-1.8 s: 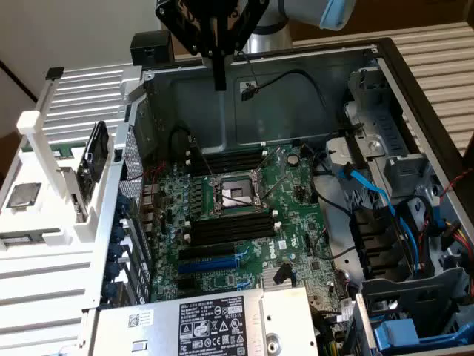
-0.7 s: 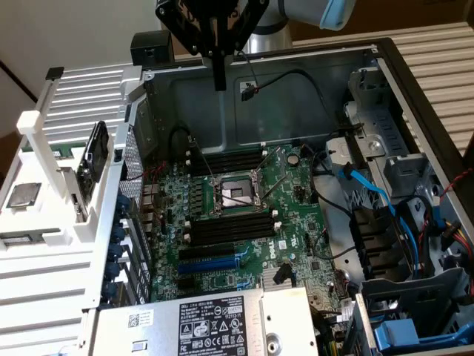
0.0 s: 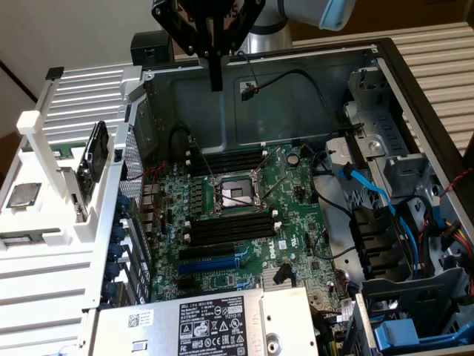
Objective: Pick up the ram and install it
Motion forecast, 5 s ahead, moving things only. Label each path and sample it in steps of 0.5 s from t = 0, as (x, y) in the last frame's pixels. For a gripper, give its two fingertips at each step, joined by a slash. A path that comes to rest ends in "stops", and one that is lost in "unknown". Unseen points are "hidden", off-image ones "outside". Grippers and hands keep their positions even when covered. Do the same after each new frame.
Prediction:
black two-finger gripper: (214, 90)/(220, 90) (198, 92)/(204, 92) (181, 94)/(187, 94) (166, 96)/(172, 96) (149, 98)/(155, 98) (132, 100)/(138, 99) (114, 102)/(120, 101) (96, 104)/(102, 103) (78, 106)/(84, 105) (60, 108)/(66, 107) (42, 110)/(48, 110)

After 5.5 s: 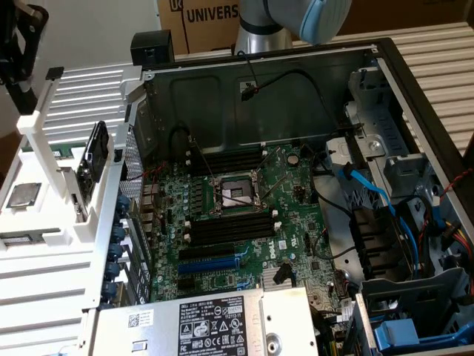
black two-finger gripper: (24, 113)/(30, 112) (13, 115)/(18, 114) (1, 117)/(6, 116) (3, 124)/(8, 123) (3, 129)/(8, 128) (0, 131)/(5, 130) (2, 135)/(7, 134) (2, 140)/(8, 139) (2, 146)/(8, 145) (3, 152)/(9, 152) (4, 157)/(10, 156)

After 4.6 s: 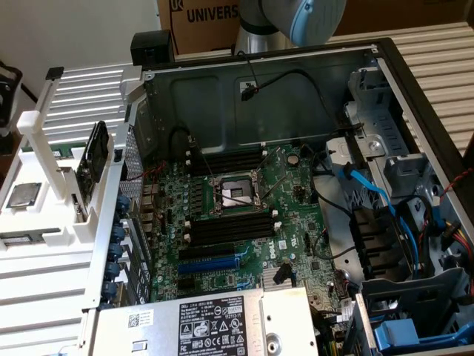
black two-finger gripper: (3, 154)/(9, 153) (4, 158)/(10, 157) (5, 161)/(11, 160) (6, 161)/(12, 160) (7, 162)/(12, 161) (7, 163)/(12, 162) (7, 164)/(12, 162) (6, 164)/(11, 162) stops

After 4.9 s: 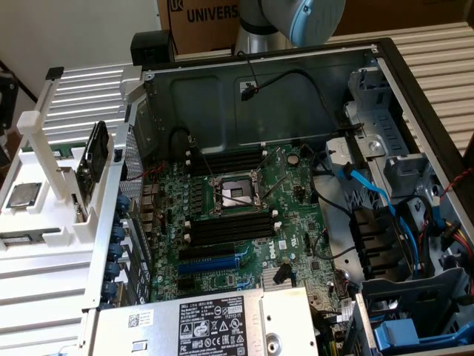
black two-finger gripper: (4, 165)/(8, 162) (4, 165)/(8, 162) (4, 165)/(8, 162) (4, 165)/(8, 162) (4, 165)/(8, 162) (4, 165)/(8, 161) (5, 167)/(9, 162) (6, 169)/(9, 165) (8, 175)/(10, 171) (8, 182)/(11, 178) (9, 192)/(12, 187)

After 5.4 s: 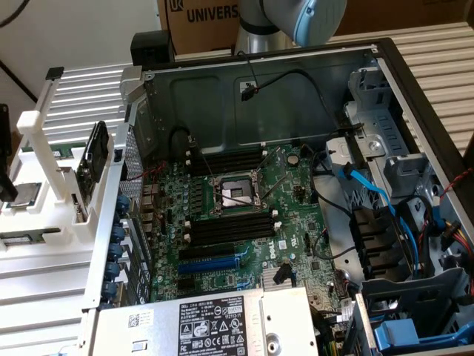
black two-finger gripper: (10, 200)/(13, 195) (12, 202)/(14, 197) (13, 205)/(16, 201) (15, 210)/(18, 206) (18, 215)/(21, 211) (21, 220)/(24, 216) (21, 221)/(25, 216) (21, 223)/(26, 216) (21, 226)/(27, 215) (22, 228)/(28, 216) (23, 229)/(29, 217)

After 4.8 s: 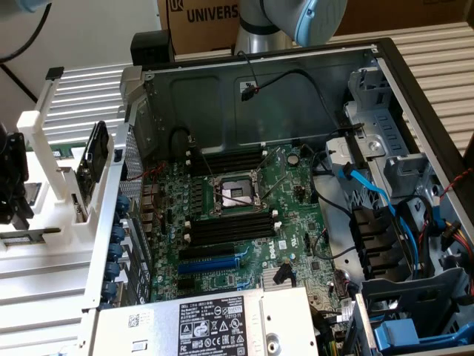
black two-finger gripper: (23, 228)/(29, 217) (24, 230)/(30, 218) (25, 232)/(31, 220) (25, 233)/(31, 222) (26, 235)/(32, 223) (27, 236)/(33, 224) (28, 237)/(34, 225) stops

